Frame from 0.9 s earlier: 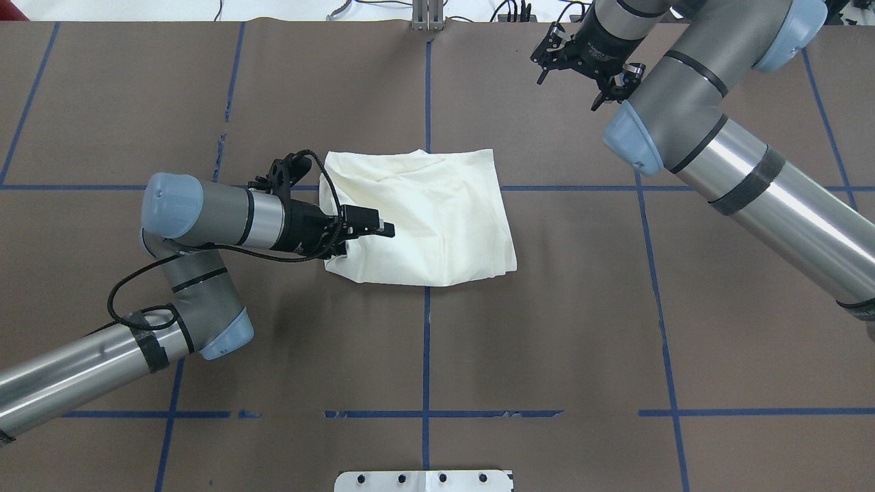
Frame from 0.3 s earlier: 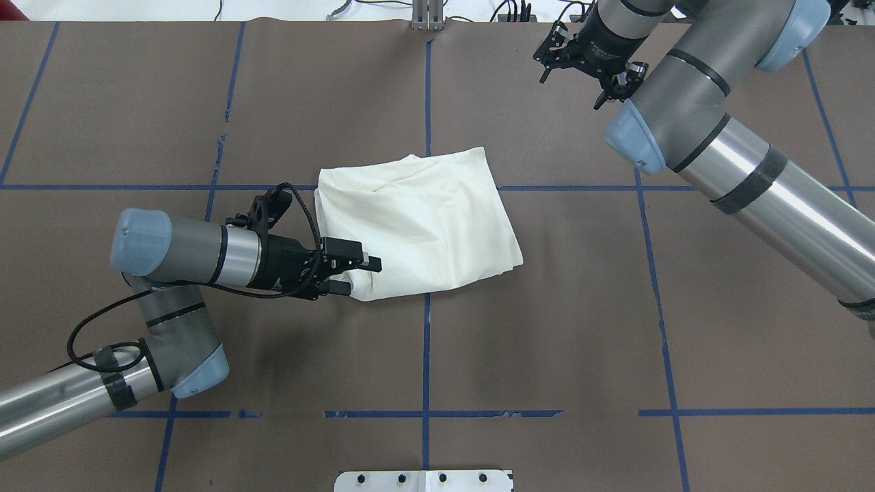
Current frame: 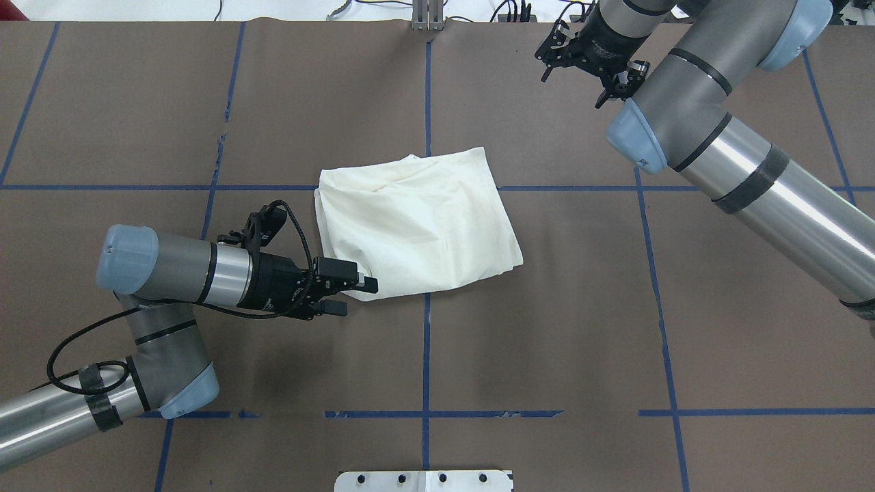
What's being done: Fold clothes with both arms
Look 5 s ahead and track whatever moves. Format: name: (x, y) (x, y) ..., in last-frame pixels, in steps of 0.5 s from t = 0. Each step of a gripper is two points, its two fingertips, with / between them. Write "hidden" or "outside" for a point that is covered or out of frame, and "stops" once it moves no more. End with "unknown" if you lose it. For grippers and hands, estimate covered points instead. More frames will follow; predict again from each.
folded white shirt: (417, 224) (417, 224) (417, 224) (417, 224) (417, 224) (417, 224) (415, 224) (405, 232) (399, 236) stops
robot's left gripper: (349, 306)/(377, 286) (322, 305)/(351, 284) (343, 289)/(375, 267) (353, 283)/(372, 270) (351, 286)/(370, 273) (360, 281)/(362, 280) (358, 281)/(358, 280) (325, 292)/(326, 292) (308, 288)/(321, 282) (182, 198)/(224, 192) outside/(24, 91)
robot's right gripper: (545, 80)/(595, 104) (551, 81)/(601, 104) (552, 85)/(602, 108) (552, 88)/(602, 111) (553, 90)/(603, 113) (555, 92)/(604, 114) (556, 94)/(606, 116) (557, 95)/(606, 116) (563, 94)/(613, 114) (631, 78)/(684, 92) (779, 80)/(839, 77)

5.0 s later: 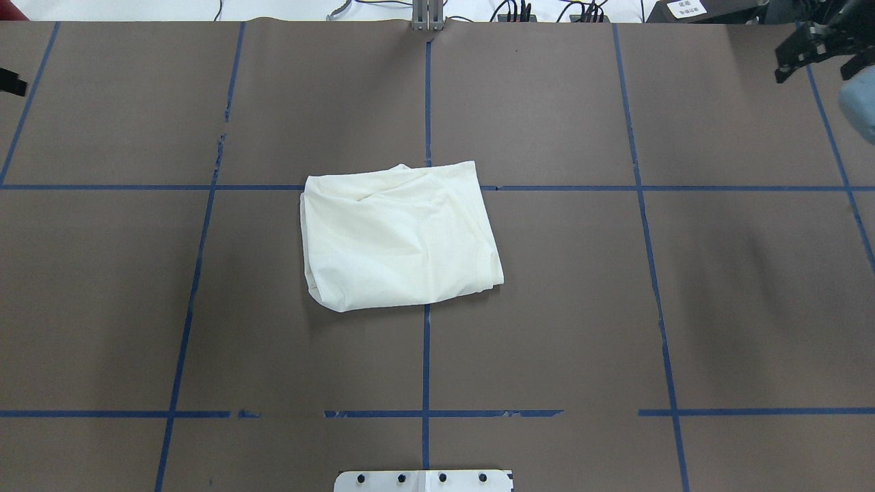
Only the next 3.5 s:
robot's left gripper: outside/(19, 90) outside outside outside outside outside stops
robot's right gripper: (783, 80)/(843, 77) outside outside outside outside outside outside outside

